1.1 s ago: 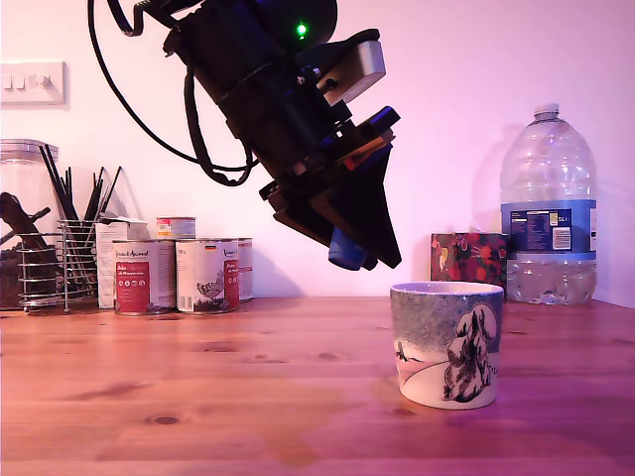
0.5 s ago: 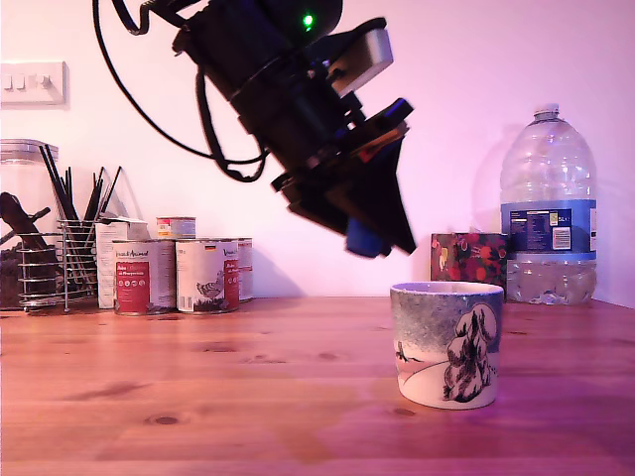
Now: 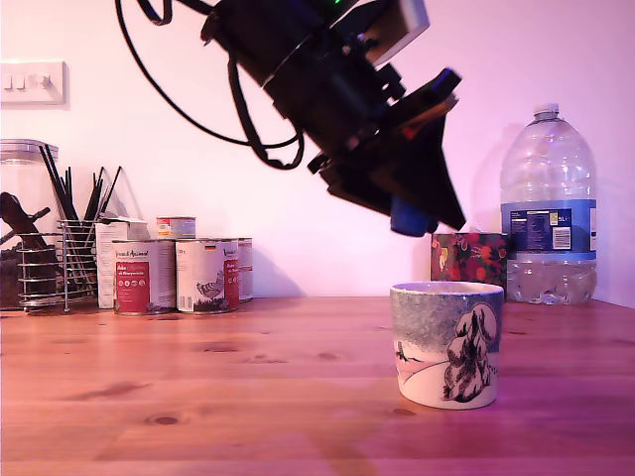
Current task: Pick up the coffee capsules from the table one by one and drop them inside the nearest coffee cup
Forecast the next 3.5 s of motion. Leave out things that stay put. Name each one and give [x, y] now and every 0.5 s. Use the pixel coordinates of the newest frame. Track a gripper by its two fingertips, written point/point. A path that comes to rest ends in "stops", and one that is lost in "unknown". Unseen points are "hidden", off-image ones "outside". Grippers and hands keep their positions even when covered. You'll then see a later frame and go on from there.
blue coffee capsule: [410, 214] [443, 180] [435, 236] hidden hidden hidden hidden hidden
gripper: [437, 228]/[458, 224] [467, 204]/[489, 199] [459, 256]/[481, 254] [456, 256]/[485, 253] [444, 273]/[517, 270] [477, 249]/[503, 247] [403, 133]/[404, 133] [226, 138]/[226, 138]

